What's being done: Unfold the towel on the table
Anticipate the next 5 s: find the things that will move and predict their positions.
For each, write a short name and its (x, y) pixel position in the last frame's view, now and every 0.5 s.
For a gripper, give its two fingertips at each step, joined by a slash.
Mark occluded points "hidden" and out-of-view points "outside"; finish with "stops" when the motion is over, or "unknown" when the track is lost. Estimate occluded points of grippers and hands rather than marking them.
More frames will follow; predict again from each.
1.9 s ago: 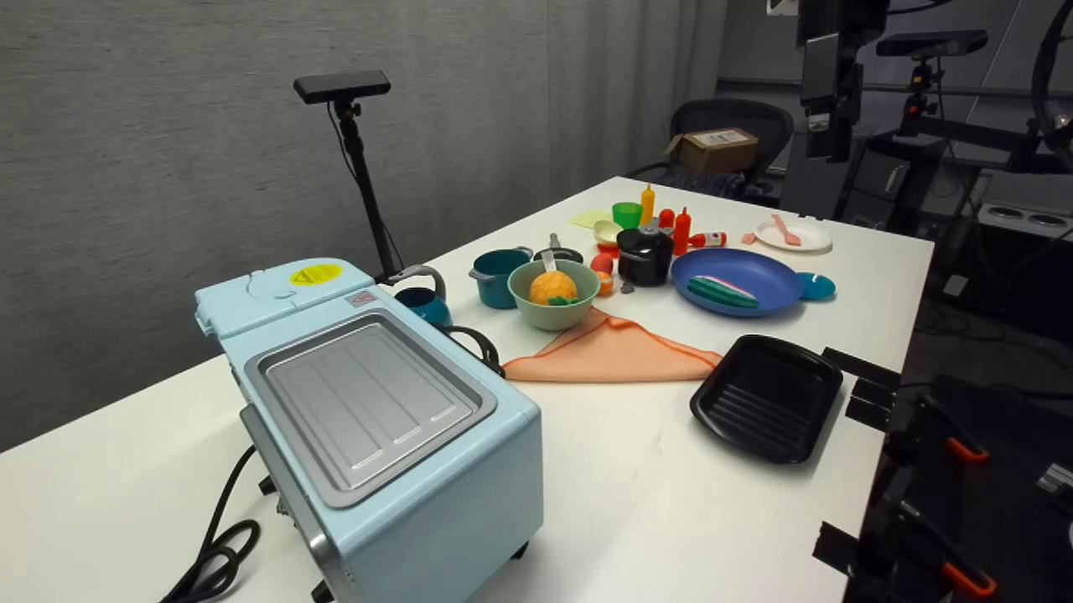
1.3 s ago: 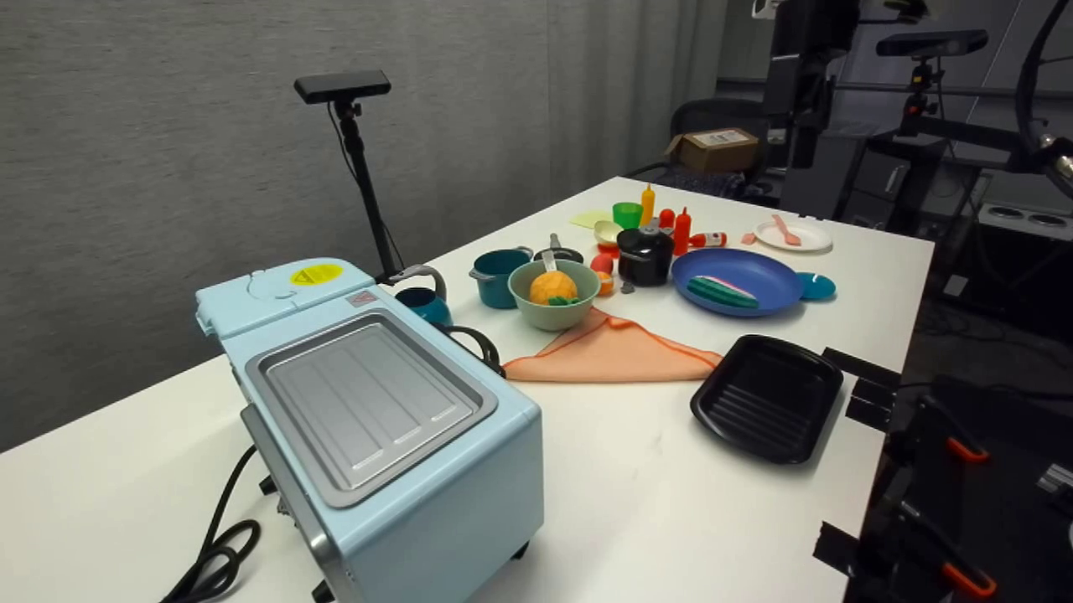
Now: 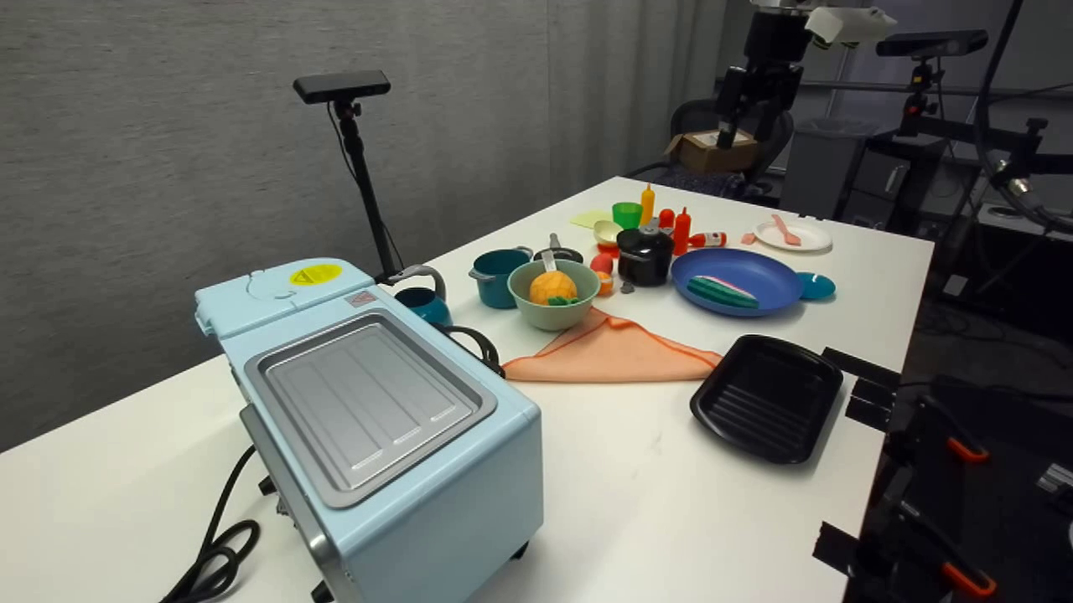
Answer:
gripper: (760, 140)/(725, 148) (739, 162)/(694, 162) (718, 181)/(672, 179) (696, 196)/(654, 194) (665, 197)/(625, 194) (637, 208)/(598, 206) (626, 237)/(592, 240) (632, 270)/(608, 284) (638, 281)/(619, 301) (637, 292)/(619, 314) (638, 306)/(620, 329)

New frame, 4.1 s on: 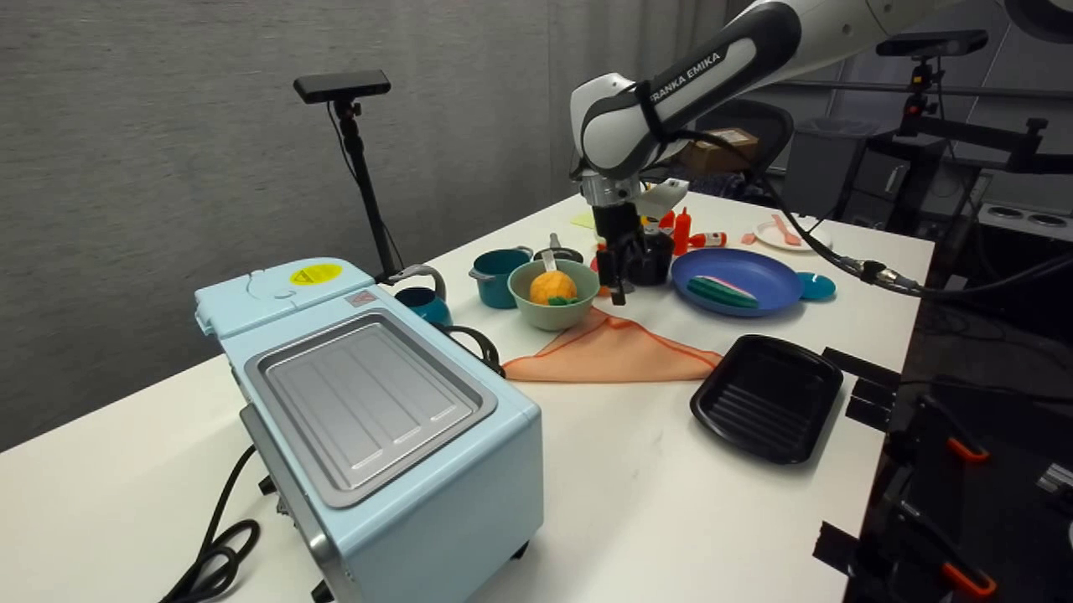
orange towel: (610, 353) (610, 353) (610, 353) (610, 354) (610, 355) (610, 354) (609, 352) (607, 350) (607, 353) (605, 364) (607, 381)
gripper: (640, 282)/(621, 303) (636, 296)/(619, 318) (637, 307)/(619, 330) (625, 313)/(608, 333) (613, 331)/(608, 337) (602, 332)/(601, 333) (597, 308)/(596, 308) (583, 306)/(582, 306) (597, 314)/(597, 315) (601, 330)/(600, 330) (619, 345)/(619, 350)

